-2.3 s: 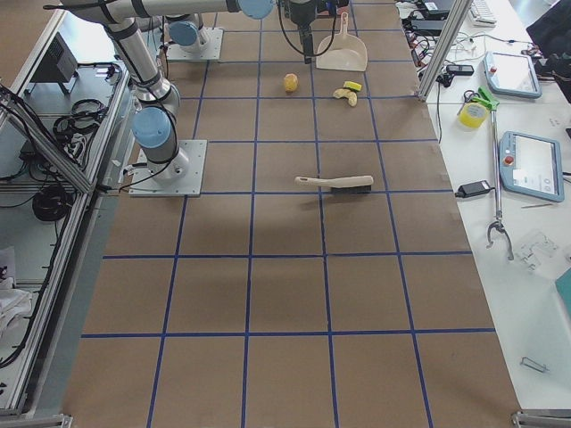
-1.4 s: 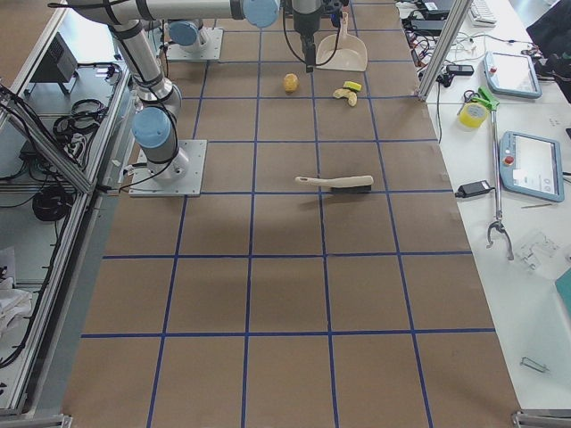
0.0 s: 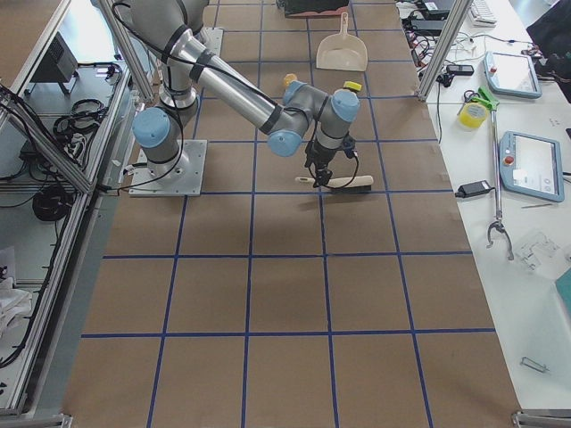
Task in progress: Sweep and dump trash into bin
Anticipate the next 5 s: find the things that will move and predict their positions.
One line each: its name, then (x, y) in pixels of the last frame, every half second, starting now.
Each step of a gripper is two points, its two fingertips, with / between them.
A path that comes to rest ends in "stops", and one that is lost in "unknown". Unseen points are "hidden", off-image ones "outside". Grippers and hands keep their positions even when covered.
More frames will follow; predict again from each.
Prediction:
beige hand brush with black bristles: (339, 183) (339, 183) (339, 182) (339, 180) (343, 170) (341, 147) (337, 121) (336, 105) stops
robot's left gripper: outside outside outside outside (324, 3)/(343, 3) (334, 10)/(353, 10) (340, 18)/(358, 18) (338, 26)/(356, 27) (338, 30)/(355, 31) (344, 31)/(351, 31) (345, 30)/(351, 30)
robot's right gripper: (309, 166)/(316, 185) (303, 174)/(310, 193) (303, 176)/(308, 193) (304, 183)/(305, 189) (307, 177)/(308, 183) (306, 141)/(307, 146) (301, 113)/(301, 117) (304, 101)/(304, 105) (307, 101)/(307, 104) (307, 97)/(307, 100) (305, 95)/(304, 98)

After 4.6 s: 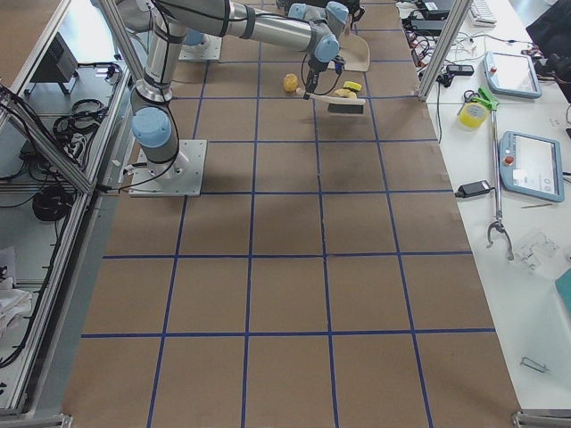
beige hand brush with black bristles: (336, 102) (336, 101) (336, 100) (336, 94) (335, 85) (335, 76) (333, 69) (332, 63) (332, 57) (333, 62) (316, 71)
toy croissant: (346, 95) (346, 95) (345, 95) (345, 90) (345, 82) (344, 74) (344, 67) (344, 58) (344, 50) (343, 50) (333, 49)
yellow sponge piece: (352, 86) (352, 86) (352, 86) (353, 84) (354, 78) (355, 72) (353, 64) (355, 58) (358, 53) (357, 53) (347, 52)
robot's right gripper: (306, 97)/(306, 100) (305, 94)/(304, 98) (306, 94)/(305, 97) (307, 90)/(306, 93) (306, 83)/(306, 86) (306, 72)/(306, 76) (306, 64)/(305, 68) (305, 54)/(304, 58) (304, 48)/(303, 52) (304, 52)/(303, 55) (291, 62)/(290, 65)

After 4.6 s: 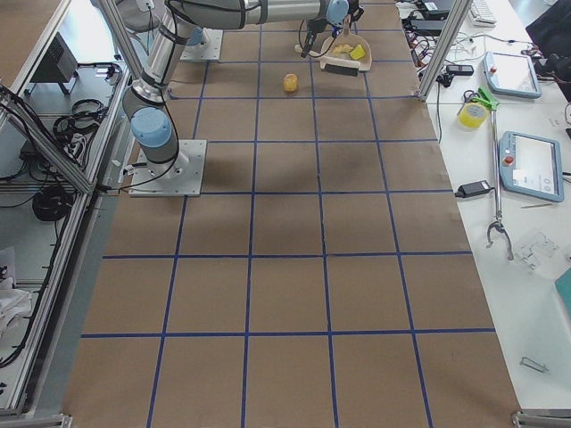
beige hand brush with black bristles: (333, 62) (313, 72) (294, 81) (279, 88) (276, 86) (277, 86) (278, 84) (282, 74) (287, 66) (293, 66) (299, 67)
beige dustpan: (346, 49) (335, 48) (323, 47) (311, 48) (297, 53) stops
yellow-orange toy potato: (290, 83) (290, 83) (290, 83) (290, 83) (290, 83) (290, 82) (292, 79) (300, 69) (306, 61) stops
toy croissant: (343, 50) (331, 49) (320, 47) (308, 47) (295, 52) stops
yellow sponge piece: (357, 53) (346, 52) (334, 51) (322, 51) (309, 56) (306, 57) (305, 58) (306, 56) stops
robot's left gripper: (344, 30)/(350, 30) (341, 30)/(347, 31) (330, 27)/(336, 28) (312, 26)/(318, 28) (299, 31)/(306, 32) stops
robot's right gripper: (304, 52)/(303, 56) (287, 63)/(287, 66) (259, 76)/(259, 80) (247, 80)/(246, 84) (245, 80)/(245, 83) (246, 81)/(246, 84) (248, 79)/(247, 83) (254, 70)/(253, 73) (261, 56)/(260, 60) (263, 58)/(262, 61) (270, 62)/(270, 66)

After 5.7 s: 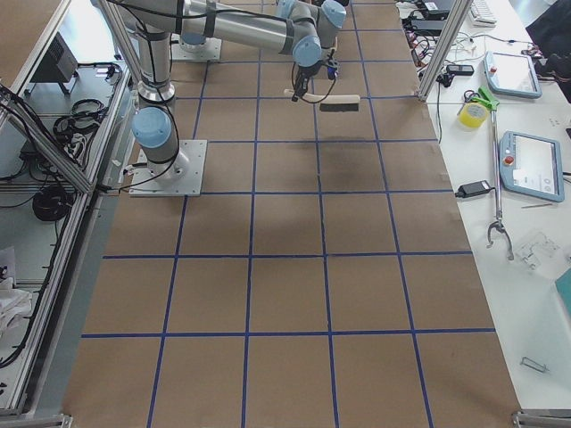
beige hand brush with black bristles: (328, 100) (341, 128) (348, 153) (351, 176) (348, 179) stops
beige dustpan: (308, 35) (316, 13) hidden hidden hidden hidden hidden hidden hidden hidden hidden
robot's left gripper: (305, 18)/(312, 18) outside outside outside outside outside outside outside outside stops
robot's right gripper: (292, 93)/(292, 97) (308, 130)/(308, 136) (318, 164)/(319, 169) (316, 174)/(317, 180) (312, 177)/(313, 183) (310, 179)/(311, 185) (311, 178)/(311, 186) (313, 170)/(315, 189) (319, 155)/(321, 174) (326, 115)/(329, 135) (319, 74)/(321, 92)

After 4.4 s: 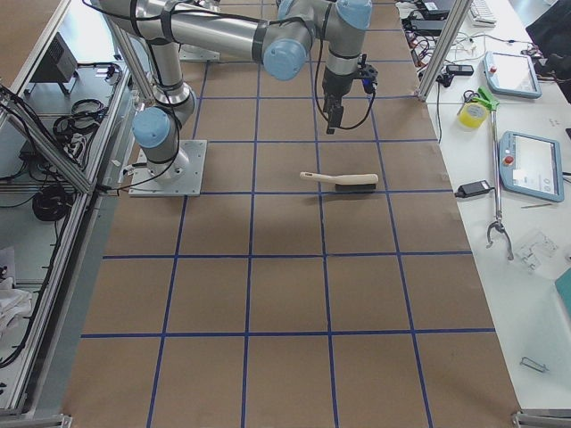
beige dustpan: hidden hidden hidden hidden hidden hidden (341, 21) (334, 45) (335, 50) (338, 50) (340, 50)
robot's left gripper: outside outside outside outside outside outside (344, 13)/(351, 14) (338, 28)/(345, 29) (339, 31)/(345, 32) (342, 31)/(348, 32) (345, 31)/(352, 31)
robot's right gripper: (326, 121)/(329, 141) (320, 80)/(322, 99) (311, 51)/(312, 67) (304, 45)/(305, 61) (311, 46)/(314, 64) stops

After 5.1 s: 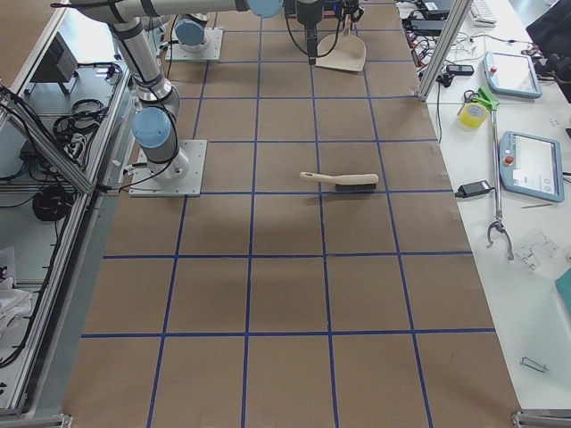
robot's left gripper: (346, 31)/(352, 32) (345, 34)/(351, 34) (345, 33)/(351, 34) (346, 31)/(352, 32) (344, 33)/(353, 34) (342, 31)/(351, 32) (341, 29)/(350, 30) (339, 20)/(349, 23) outside/(354, 0) outside outside

